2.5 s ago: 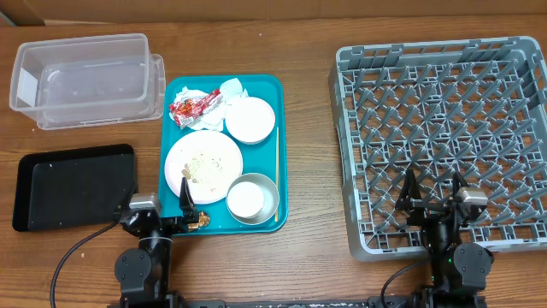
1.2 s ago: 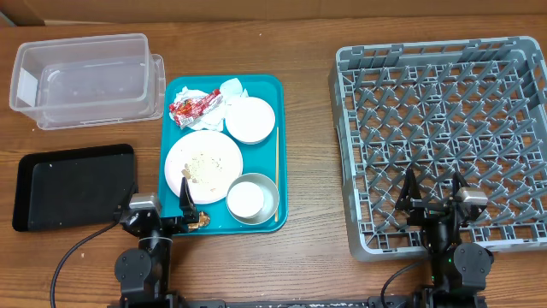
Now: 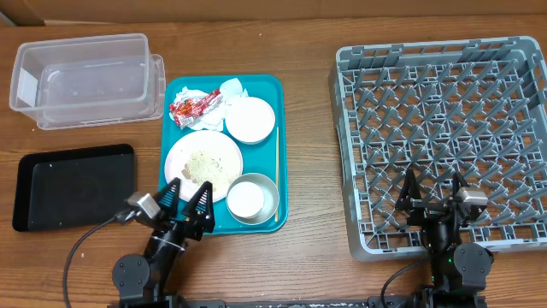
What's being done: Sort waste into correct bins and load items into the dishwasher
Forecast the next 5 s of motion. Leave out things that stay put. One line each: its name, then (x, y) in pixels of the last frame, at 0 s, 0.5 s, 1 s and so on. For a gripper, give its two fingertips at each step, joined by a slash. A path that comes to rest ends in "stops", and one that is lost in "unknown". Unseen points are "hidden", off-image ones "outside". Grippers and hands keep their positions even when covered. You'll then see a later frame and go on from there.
robot's left gripper: (179, 179)/(207, 181) (200, 183)/(220, 191) (173, 195)/(209, 188) (168, 206)/(207, 189) (162, 225)/(199, 202) (179, 225)/(200, 207) (185, 225)/(212, 211) (184, 219)/(206, 209) (189, 221)/(202, 215) (197, 219)/(203, 216) (196, 216)/(205, 212)

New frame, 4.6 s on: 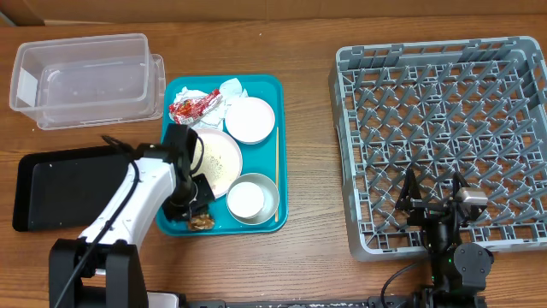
brown food scrap: (200, 222) (201, 223) (200, 224) (201, 223) (196, 216) (174, 179) hidden hidden (55, 213) stops
robot's left gripper: (196, 215)/(201, 212) (198, 221)/(207, 216) (192, 222)/(203, 217) (195, 223)/(201, 221) (197, 223)/(198, 222) (166, 178)/(166, 178) (70, 174)/(82, 157) (88, 177)/(111, 141) (185, 142)/(212, 128) (217, 144)/(240, 135) (228, 159)/(248, 154)

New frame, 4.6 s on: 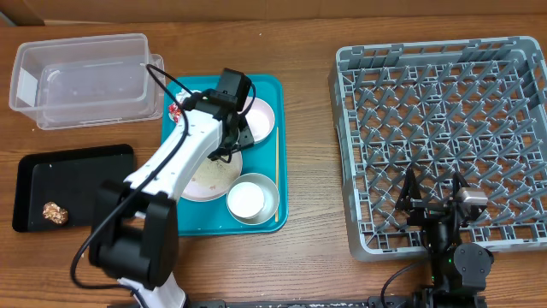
large pale pink plate: (203, 164) (203, 165) (202, 166) (200, 169) (199, 171) (189, 164) (187, 160) (192, 158) (190, 155) (188, 153) (175, 135)
leftover rice: (203, 164) (204, 169) (205, 172) (204, 174) (204, 176) (196, 170) (193, 166) (197, 164) (193, 160) (189, 155) (176, 139)
robot's left gripper: (221, 149)/(240, 142) (229, 164)/(247, 160) (230, 162)/(241, 159) (233, 159)/(238, 158) (235, 163)/(235, 163) (224, 152)/(224, 152) (222, 148)/(222, 148) (229, 146)/(229, 146) (227, 148)/(227, 147) (223, 148)/(224, 148) (214, 130)/(215, 130)

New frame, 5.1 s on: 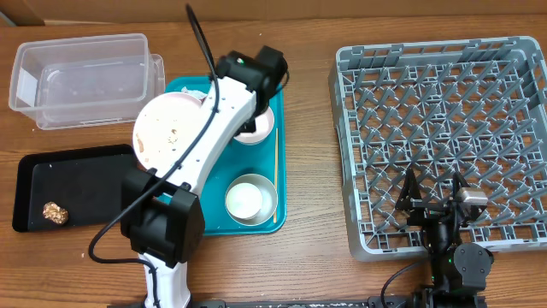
large pale pink plate: (173, 133) (131, 136) (90, 139) (89, 152) (93, 155) (88, 151) (60, 155) (44, 157) (47, 148) (101, 152) (156, 157)
leftover rice: (174, 136) hidden hidden (91, 170) (96, 180) (98, 189) (91, 190) stops
robot's left gripper: (212, 128)/(212, 128) (157, 113)/(157, 113) (122, 118)/(122, 118) (113, 123)/(113, 122) (100, 121)/(100, 121) (76, 124)/(76, 123) (33, 136)/(33, 136) (20, 138)/(20, 137) (30, 128)/(30, 128) (153, 123)/(154, 123) (229, 133)/(229, 133)

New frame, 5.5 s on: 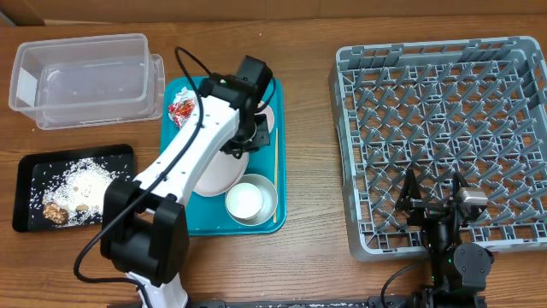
red snack wrapper: (195, 108) hidden hidden (195, 108) (195, 108) (195, 108) (195, 108) (195, 108) (196, 108) (197, 102) (164, 81)
robot's left gripper: (246, 147)/(250, 147) (238, 148)/(252, 146) (200, 88)/(241, 72) (186, 90)/(218, 67) (203, 112)/(224, 87) (196, 113)/(214, 81) (196, 110)/(212, 77) (198, 117)/(216, 85) (203, 108)/(210, 97) (206, 104)/(206, 104) (200, 65)/(200, 65)

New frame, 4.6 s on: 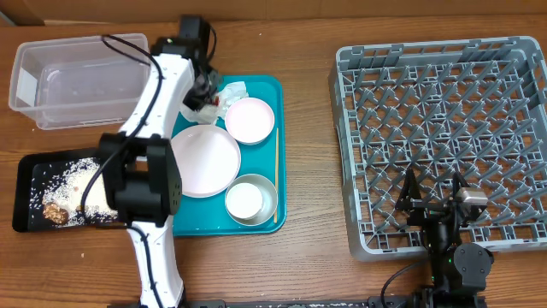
red snack wrapper: (197, 101) (156, 76) (105, 65) (93, 86) (93, 93) (92, 93) (92, 93) (92, 93) (92, 93) hidden hidden
crumpled white napkin: (209, 102) (208, 101) (208, 100) (208, 100) (208, 100) (208, 100) (209, 100) (213, 98) (188, 33) (151, 60) (114, 87)
robot's left gripper: (205, 94)/(205, 94) (195, 61)/(195, 61) (98, 62)/(102, 54) (95, 94)/(117, 56) (176, 87)/(207, 63) (194, 111)/(220, 89) (198, 114)/(221, 94) (205, 99)/(206, 99) (166, 35)/(166, 35) (76, 72)/(95, 37) (81, 101)/(105, 66)

